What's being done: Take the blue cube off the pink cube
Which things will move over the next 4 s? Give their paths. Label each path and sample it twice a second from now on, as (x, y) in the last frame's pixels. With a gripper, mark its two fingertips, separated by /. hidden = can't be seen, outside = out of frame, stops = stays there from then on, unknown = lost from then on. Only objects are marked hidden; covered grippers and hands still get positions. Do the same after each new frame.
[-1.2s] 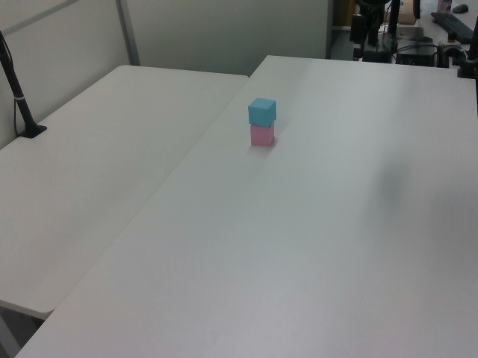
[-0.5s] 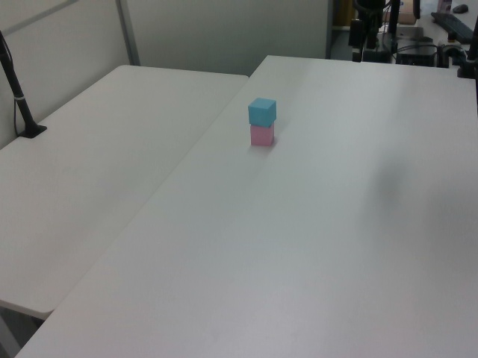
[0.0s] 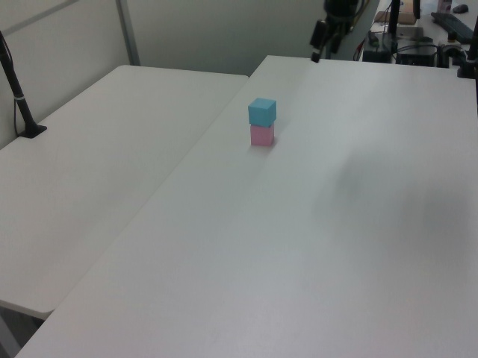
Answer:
blue cube: (262, 113) (262, 113) (262, 113) (263, 109) (272, 87) (293, 84) (291, 95) stops
gripper: (333, 55)/(316, 64) (282, 83)/(263, 93) (274, 101)/(258, 115) (269, 108)/(259, 117) (281, 79)/(272, 89) (300, 79)/(292, 89) (297, 90)/(289, 101) (297, 65)/(281, 78) (322, 63)/(304, 73)

